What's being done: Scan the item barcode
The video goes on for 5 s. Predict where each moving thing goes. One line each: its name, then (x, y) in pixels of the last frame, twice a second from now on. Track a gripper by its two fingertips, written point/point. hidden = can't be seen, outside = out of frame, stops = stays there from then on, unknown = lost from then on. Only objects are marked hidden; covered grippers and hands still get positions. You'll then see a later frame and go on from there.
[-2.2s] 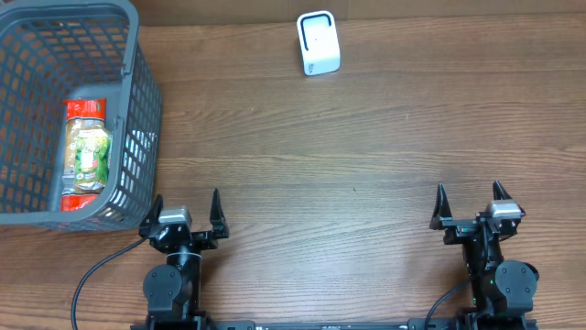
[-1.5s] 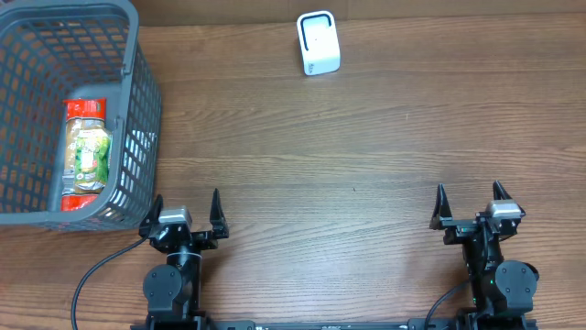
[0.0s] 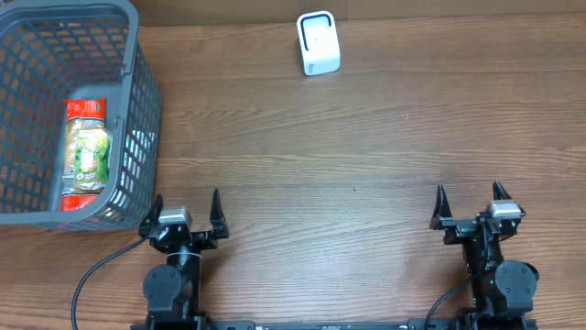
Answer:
robot's left gripper: (165, 197)/(214, 193) (165, 197)/(214, 193) (195, 191)/(236, 195) (228, 190)/(258, 225) (178, 181)/(230, 204) (88, 124)/(156, 114) outside/(50, 33) outside/(28, 85) (46, 150)/(84, 133) (73, 172)/(109, 157) (91, 176)/(117, 166)

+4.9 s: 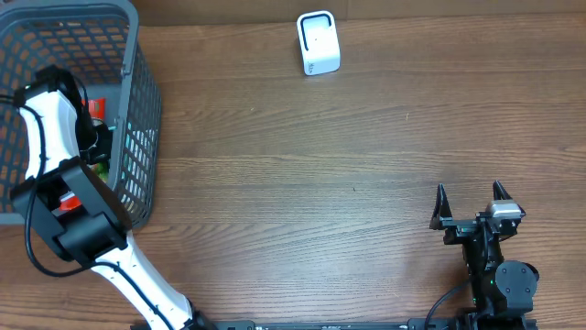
green snack pouch: (94, 155) (93, 152) (84, 109) (70, 41) (179, 35) (318, 44) (340, 79) (346, 106) (345, 112) (345, 112) (352, 129)
robot's left gripper: (83, 176)/(118, 163) (100, 169)/(103, 168) (76, 127)/(79, 126) (78, 52)/(80, 51) (148, 6)/(149, 5) (318, 61)/(321, 61) (340, 107)/(344, 107) (342, 123)/(361, 120) (345, 99)/(364, 97) (336, 111)/(352, 110) (347, 131)/(348, 131)

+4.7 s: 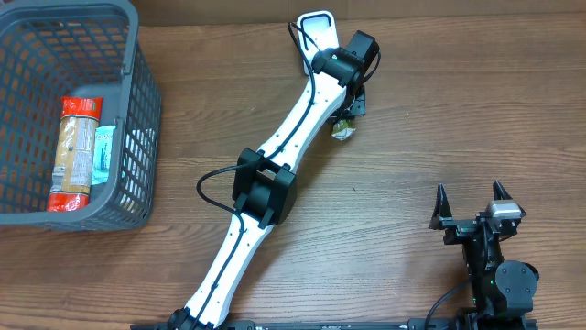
green snack pouch: (345, 112) (356, 141) (362, 148) stops
robot's left gripper: (341, 116)/(345, 116) (354, 148)/(354, 148) (351, 153)/(391, 143) (322, 75)/(365, 63) (103, 24)/outside (14, 85)/(53, 60) (56, 132)/(101, 110) (91, 149)/(123, 138) (101, 156)/(127, 148) (100, 161)/(124, 153) (111, 157)/(112, 157)

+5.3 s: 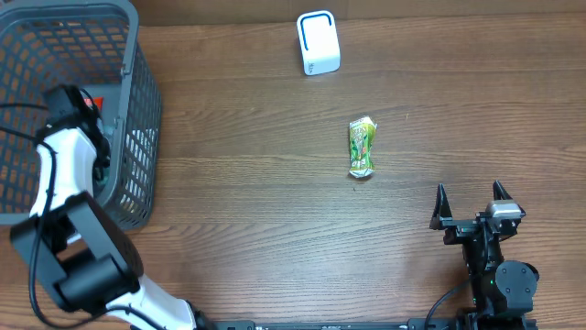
teal wipes packet: (102, 155) (137, 88) (253, 110) (310, 154) (327, 156) stops
pasta packet with red ends: (75, 154) hidden (75, 154) (75, 154) (75, 154) (75, 154) (75, 154) (75, 154) (74, 149) (73, 141) (72, 139)
grey plastic basket: (75, 115) (75, 115) (75, 115) (75, 115) (75, 115) (75, 115) (75, 115) (75, 115) (73, 109) (70, 102) (68, 99)
robot's left gripper: (112, 160)/(112, 160) (67, 54)/(67, 54) (266, 116)/(267, 116) (313, 160)/(313, 160) (326, 161)/(341, 156) (316, 118)/(332, 116) (72, 83)/(102, 64) (48, 141)/(77, 121) (56, 156)/(84, 143) (64, 139)/(93, 128) (83, 152)/(102, 146)

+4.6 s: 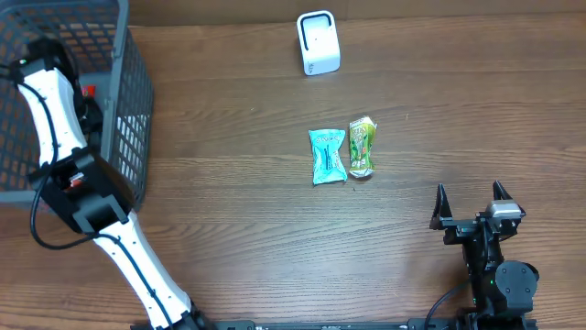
white tube with gold cap: hidden hidden hidden hidden hidden hidden (46, 57) (224, 86) (291, 132) (298, 145) (298, 150)
robot's left gripper: (73, 146)/(101, 136) (84, 155)/(105, 149) (99, 134)/(124, 121) (121, 170)/(144, 157) (135, 163)/(136, 163) (95, 105)/(95, 105) (60, 73)/(60, 73) (244, 102)/(244, 102) (298, 157)/(299, 157) (295, 166)/(295, 165) (290, 162)/(315, 159)

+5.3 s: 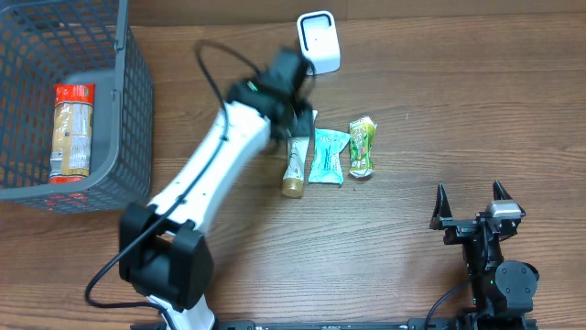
pasta packet with red ends: (72, 138) hidden (72, 138) (72, 138) (71, 138) (82, 135) (107, 131) (112, 136) stops
robot's left gripper: (279, 133)/(306, 130) (110, 27)/(146, 15) outside/(14, 85) (41, 135)/(74, 127) (67, 150)/(92, 145) (83, 149)/(84, 149) outside outside/(46, 44) (58, 119)/(97, 92) (95, 150)/(130, 128) (116, 137)/(117, 136)

